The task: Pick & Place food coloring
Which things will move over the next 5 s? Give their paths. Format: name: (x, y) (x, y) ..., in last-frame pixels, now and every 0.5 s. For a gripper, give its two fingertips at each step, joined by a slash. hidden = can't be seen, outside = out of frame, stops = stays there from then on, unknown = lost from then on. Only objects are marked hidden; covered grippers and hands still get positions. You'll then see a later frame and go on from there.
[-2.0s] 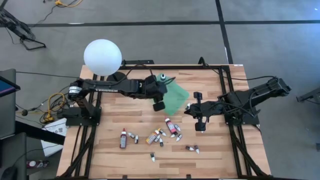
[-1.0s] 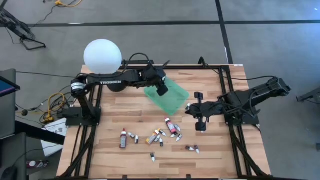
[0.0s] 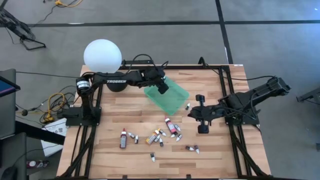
robot's left gripper: (161, 77)/(163, 80) (160, 77)/(163, 80) (158, 79)/(161, 81) (159, 78)/(162, 80) (159, 78)/(162, 81) (158, 77)/(162, 81) (159, 75)/(163, 78) (157, 73)/(160, 77) (132, 84)/(134, 90) (124, 106)/(124, 112) (122, 117)/(123, 121)
robot's right gripper: (188, 116)/(188, 116) (188, 117)/(188, 117) (188, 117)/(188, 117) (188, 117)/(188, 117) (188, 117)/(188, 117) (188, 117)/(188, 117) (188, 117)/(188, 117) (187, 117)/(187, 117) (187, 116)/(187, 116) (181, 112)/(181, 112) (173, 121)/(173, 121)

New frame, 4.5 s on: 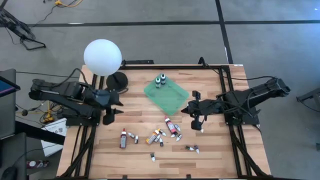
robot's left gripper: (124, 106)/(124, 112) (122, 117)/(123, 121) (123, 127)/(126, 130) (125, 137)/(129, 140) (126, 136)/(130, 138) (117, 142)/(123, 144) (118, 143)/(123, 145) (119, 142)/(124, 143) (119, 143)/(124, 144) (119, 141)/(124, 144) (121, 133)/(123, 138)
robot's right gripper: (181, 112)/(181, 112) (173, 121)/(173, 121) (179, 124)/(179, 124) stops

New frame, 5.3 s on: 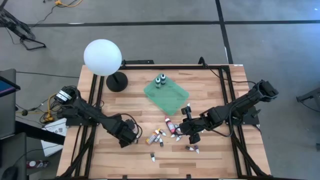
robot's left gripper: (122, 128)/(124, 134) (126, 126)/(127, 131) (129, 124)/(131, 129) (130, 125)/(132, 130) (129, 127)/(130, 131) stops

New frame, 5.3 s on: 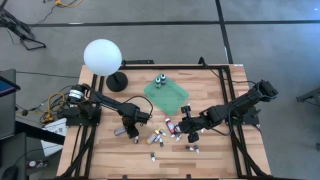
dark food coloring bottle with red cap: (122, 130) (122, 130) (129, 127) (141, 121) hidden hidden hidden hidden hidden hidden hidden
robot's left gripper: (127, 126)/(129, 129) (129, 126)/(130, 129) (134, 124)/(135, 127) (147, 117)/(149, 121) (154, 104)/(156, 107) (158, 93)/(160, 96) (158, 89)/(161, 93) (154, 87)/(157, 90) (142, 86)/(146, 89) (141, 90)/(145, 93) (152, 95)/(155, 98)
robot's right gripper: (179, 125)/(179, 125) (179, 125)/(179, 125) (179, 125)/(179, 125) (179, 125)/(179, 125) (180, 125)/(180, 124) (180, 125)/(180, 125) (183, 131)/(183, 131) stops

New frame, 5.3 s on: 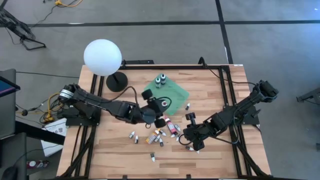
dark food coloring bottle with red cap: (163, 105) (168, 102) (173, 99) (173, 99) (172, 96) (172, 95) (173, 98) (175, 96) (173, 92) (170, 91) (160, 85)
robot's left gripper: (166, 100)/(168, 105) (177, 102)/(178, 107) (175, 94)/(177, 99) (175, 94)/(177, 99) (173, 91)/(176, 95) (173, 87)/(175, 92) (175, 92)/(176, 97) (179, 94)/(179, 98) (176, 88)/(176, 93) (174, 86)/(175, 91) (162, 79)/(163, 83)

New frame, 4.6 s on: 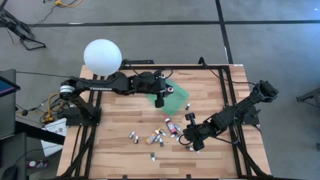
dark food coloring bottle with red cap: (170, 91) (158, 84) (152, 83) (153, 84) (152, 84) (151, 84) (153, 85) stops
robot's left gripper: (173, 86)/(173, 91) (160, 79)/(161, 82) (153, 78)/(155, 80) (154, 79)/(156, 81) (153, 79)/(156, 82) (152, 79)/(155, 81) (154, 81)/(157, 83) stops

